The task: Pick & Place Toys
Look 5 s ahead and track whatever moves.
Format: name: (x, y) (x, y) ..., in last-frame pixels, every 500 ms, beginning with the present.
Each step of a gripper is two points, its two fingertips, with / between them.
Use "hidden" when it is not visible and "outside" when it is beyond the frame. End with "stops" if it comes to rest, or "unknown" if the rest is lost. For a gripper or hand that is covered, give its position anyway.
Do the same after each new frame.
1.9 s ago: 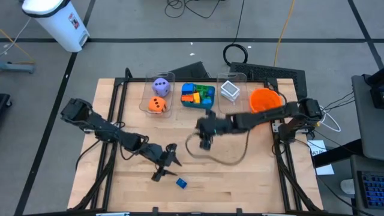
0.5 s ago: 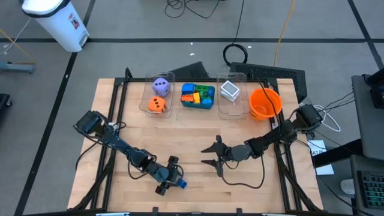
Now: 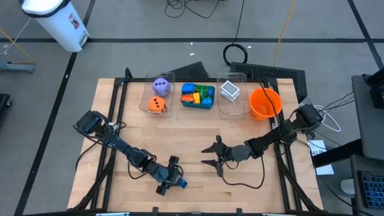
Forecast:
blue toy block: (181, 183) (181, 183) (181, 181) (178, 163) (186, 154) (191, 151) (196, 149) (199, 145) (199, 141) hidden hidden
robot's left gripper: (183, 176)/(179, 185) (185, 179)/(181, 188) (185, 178)/(183, 184) (182, 161)/(180, 167) (189, 155)/(187, 160) (196, 149)/(194, 154) (201, 149)/(199, 154) (203, 143)/(199, 149) (195, 128)/(191, 136) (176, 121)/(173, 131) (178, 138)/(174, 148)
robot's right gripper: (201, 161)/(201, 153) (201, 161)/(201, 153) (201, 161)/(201, 153) (200, 164)/(198, 155) (195, 162)/(194, 153) (194, 157)/(193, 148) (194, 151)/(195, 145) (195, 146)/(196, 143) (196, 138)/(197, 135) (203, 106)/(204, 103) (202, 94)/(203, 92)

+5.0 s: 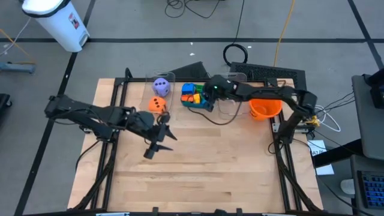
robot's left gripper: (178, 138)/(174, 148) (177, 146)/(172, 155) (174, 139)/(170, 149) (155, 125)/(153, 136) (144, 118)/(144, 128) (146, 119)/(146, 129) (150, 121)/(149, 131) (152, 122)/(151, 131) (153, 121)/(152, 130) (153, 120)/(153, 128) (153, 122)/(153, 123)
robot's right gripper: (202, 94)/(203, 92) (204, 98)/(206, 95) (204, 97)/(208, 90) (209, 91)/(213, 83) (236, 96)/(240, 89) (240, 110)/(242, 103) (238, 118)/(240, 110) (238, 120)/(239, 112) (238, 122)/(239, 116) (237, 122)/(237, 120) (237, 121)/(237, 121)

